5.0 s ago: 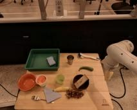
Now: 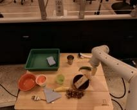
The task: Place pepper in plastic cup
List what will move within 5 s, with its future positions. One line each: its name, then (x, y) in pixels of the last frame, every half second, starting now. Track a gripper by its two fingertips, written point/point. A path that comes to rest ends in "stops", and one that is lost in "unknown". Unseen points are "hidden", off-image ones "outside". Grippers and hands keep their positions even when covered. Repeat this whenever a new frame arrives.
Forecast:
robot's right gripper: (92, 76)/(88, 64) (91, 76)/(87, 65) (90, 76)/(86, 65) (90, 76)/(86, 65) (89, 76)/(85, 65) (88, 76)/(85, 65) (88, 76)/(85, 65) (87, 76)/(84, 65) (87, 76)/(84, 65) (87, 76)/(84, 65) (87, 74)/(85, 67)

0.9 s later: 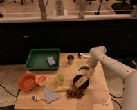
green pepper: (86, 68) (86, 69) (86, 69) (86, 69) (86, 69) (86, 69) (86, 69) (86, 69) (86, 69) (87, 70) (88, 72)
robot's right gripper: (90, 76)/(87, 65) (90, 76)/(86, 65) (89, 76)/(85, 65) (88, 76)/(85, 65) (88, 76)/(85, 65) (87, 76)/(84, 65) (87, 76)/(84, 65) (87, 76)/(84, 65) (87, 74)/(85, 67) (88, 73)/(87, 68) (89, 71)/(89, 70)

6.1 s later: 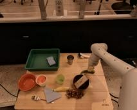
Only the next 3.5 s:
green pepper: (88, 72) (88, 72) (88, 72) (88, 71) (87, 71) (87, 70) (84, 65) (83, 64)
robot's right gripper: (89, 75)/(88, 69) (89, 75)/(87, 65) (89, 75)/(87, 65) (90, 76)/(88, 67) (89, 73)/(88, 70) (88, 69)/(88, 69) (85, 65)/(85, 64) (85, 66)/(85, 65)

